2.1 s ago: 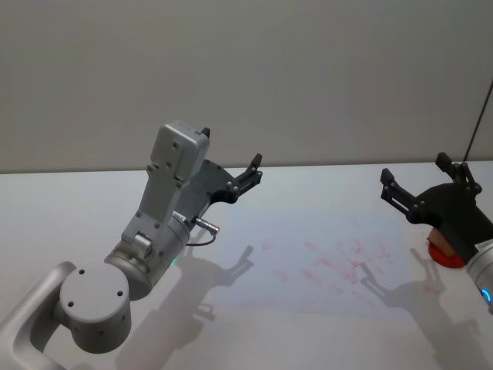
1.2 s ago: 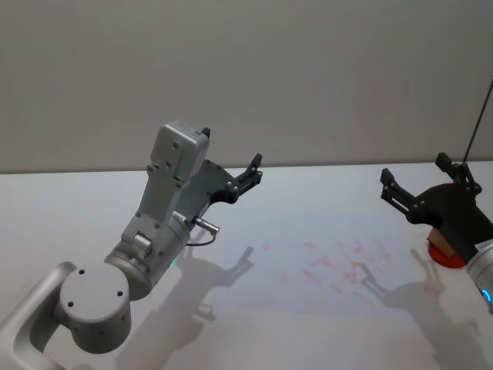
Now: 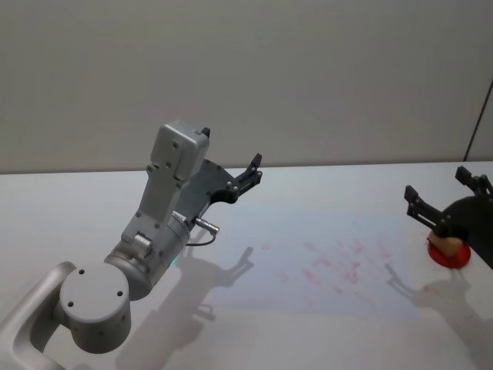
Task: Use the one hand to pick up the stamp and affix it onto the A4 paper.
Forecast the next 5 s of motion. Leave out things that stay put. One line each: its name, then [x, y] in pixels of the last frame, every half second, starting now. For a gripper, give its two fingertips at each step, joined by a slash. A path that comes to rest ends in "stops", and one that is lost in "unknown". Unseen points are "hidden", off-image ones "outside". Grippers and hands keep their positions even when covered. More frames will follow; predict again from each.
robot's right gripper: [409, 195]/[457, 176] [425, 212]/[471, 193] [432, 225]/[478, 207] [434, 234]/[478, 217] [432, 237]/[476, 222] [426, 237]/[468, 223] [420, 238]/[462, 225] [414, 242]/[456, 228] [421, 238]/[447, 229] [430, 235]/[440, 232] [429, 230]/[439, 227]

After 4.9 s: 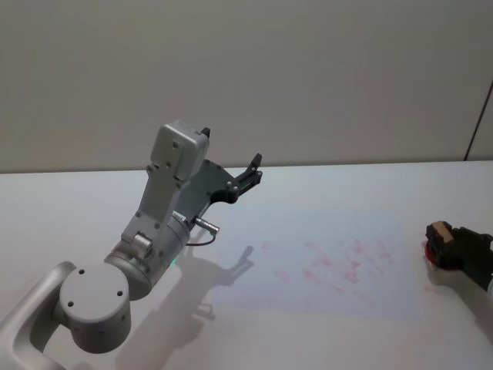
wooden stamp: [441, 237] [442, 234] [451, 240] [454, 242] [451, 244] [447, 240] [443, 236] [416, 220] [370, 215] [346, 214] [336, 221]
robot's right gripper: [430, 232]/[439, 229] [430, 228]/[439, 225] [440, 236]/[450, 232] [442, 237]/[452, 233] [440, 241]/[450, 237] [438, 242]/[448, 239] [431, 231]/[441, 227] [404, 215]/[413, 211] [358, 210]/[366, 206] [331, 209]/[340, 204] [324, 220]/[331, 215]

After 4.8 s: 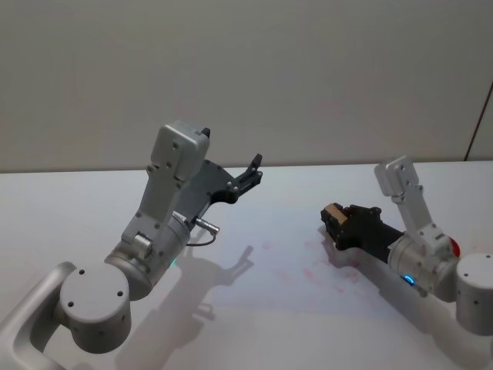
wooden stamp: [336, 219] [335, 224] [337, 224] [345, 201] [354, 179] [403, 194] [440, 217] [450, 233] [447, 238] [443, 240] [440, 240]
robot's right gripper: [325, 216]/[333, 210] [324, 225]/[332, 220] [325, 227]/[333, 222] [326, 204]/[334, 199] [342, 175]/[350, 170] [390, 187]/[399, 182] [429, 212]/[438, 207] [440, 229]/[449, 224] [435, 237]/[444, 232] [431, 235]/[440, 230] [422, 238]/[441, 229]

